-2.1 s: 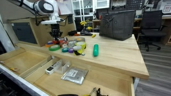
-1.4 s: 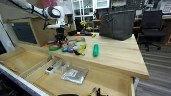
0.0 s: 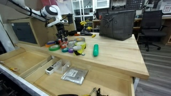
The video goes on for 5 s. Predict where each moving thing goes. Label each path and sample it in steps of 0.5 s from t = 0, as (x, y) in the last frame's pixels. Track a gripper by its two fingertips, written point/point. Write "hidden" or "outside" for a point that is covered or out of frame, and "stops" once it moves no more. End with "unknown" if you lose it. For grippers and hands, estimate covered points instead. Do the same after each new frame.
gripper: (66, 41)/(63, 42) (68, 39)/(61, 41) (67, 41)/(61, 43) (68, 45)/(66, 46) (67, 43)/(67, 43) (67, 43)/(67, 43) (67, 44)/(67, 44) stops

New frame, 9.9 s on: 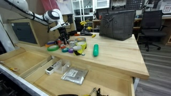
gripper: (68, 44)/(65, 44) (65, 31)/(59, 32) (61, 32)/(55, 32) (61, 32)/(55, 32) (65, 38)/(59, 38) (67, 47)/(64, 47) (67, 48)/(67, 48) (67, 48)/(67, 48) (66, 48)/(66, 48) (64, 48)/(64, 48) (64, 48)/(64, 48)

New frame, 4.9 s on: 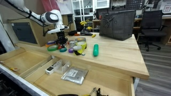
small red tape roll: (61, 47) (64, 47) (68, 48) (68, 48) (68, 48) (70, 49) stops
teal tape roll: (63, 50) (67, 50) (71, 50) (71, 50) (71, 50) (72, 51) stops
purple tape roll: (71, 50) (73, 51) (77, 51) (77, 51) (77, 51) (79, 52) stops
yellow and black striped tape roll: (78, 50) (80, 51) (84, 52) (84, 52) (85, 52) (87, 52) stops
tiny blue and white tape roll: (83, 54) (85, 55) (89, 56) (89, 56) (89, 56) (91, 57) stops
gripper: (64, 48)/(64, 48) (68, 48)/(68, 48) (73, 48)/(73, 48) (73, 48)/(73, 48) (73, 48)/(73, 48) (75, 50)/(75, 50) (71, 46)/(71, 46) (71, 41)/(71, 41) (70, 40)/(70, 40) (69, 38)/(69, 38) (68, 41)/(68, 41)

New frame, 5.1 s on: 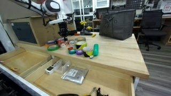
small red tape roll: (70, 49) (70, 49) (70, 49) (71, 49) (71, 48) (69, 48) (65, 49) (63, 50) (60, 52) (65, 65) (64, 68)
gripper: (66, 41)/(66, 41) (64, 43)/(64, 43) (71, 46)/(71, 46) (72, 47)/(72, 47) (73, 48)/(73, 48) (71, 48)/(70, 48) (66, 48)/(66, 48) (64, 48)/(64, 48) (62, 52)/(62, 52) (64, 54)/(64, 54) (64, 54)/(64, 54)

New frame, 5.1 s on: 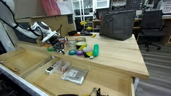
gripper: (64, 54)/(64, 54) (64, 54)/(64, 54) (62, 56)/(61, 57) (59, 60)/(57, 62) (59, 60)/(57, 62) (59, 58)/(53, 63) (54, 65)/(44, 68) (54, 64)/(45, 65) (57, 64)/(47, 64) (59, 64)/(49, 63) (61, 63)/(51, 64)

